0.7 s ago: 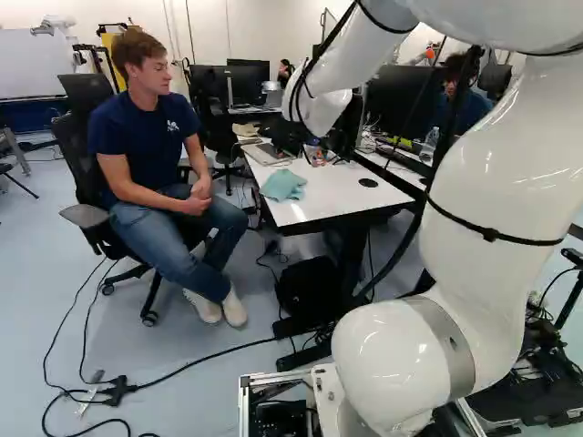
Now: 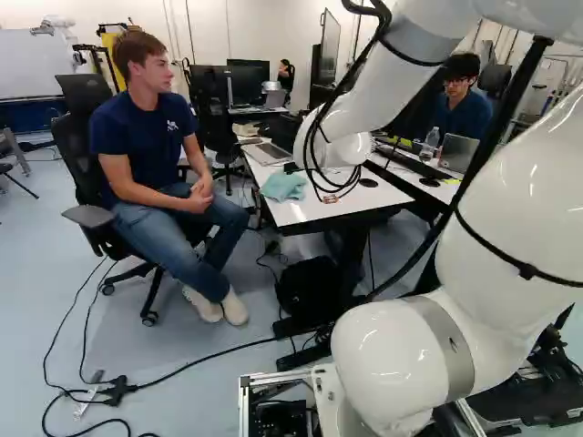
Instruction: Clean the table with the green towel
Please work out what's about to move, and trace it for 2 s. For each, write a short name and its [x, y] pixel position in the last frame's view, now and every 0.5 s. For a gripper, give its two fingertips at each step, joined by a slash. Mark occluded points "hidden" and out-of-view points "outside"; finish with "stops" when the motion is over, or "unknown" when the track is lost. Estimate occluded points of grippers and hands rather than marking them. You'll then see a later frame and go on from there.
robot's right gripper: [289, 171]/[325, 171] [294, 183]/[331, 182] [298, 192]/[336, 190] [300, 197]/[339, 196] [300, 199]/[340, 197]

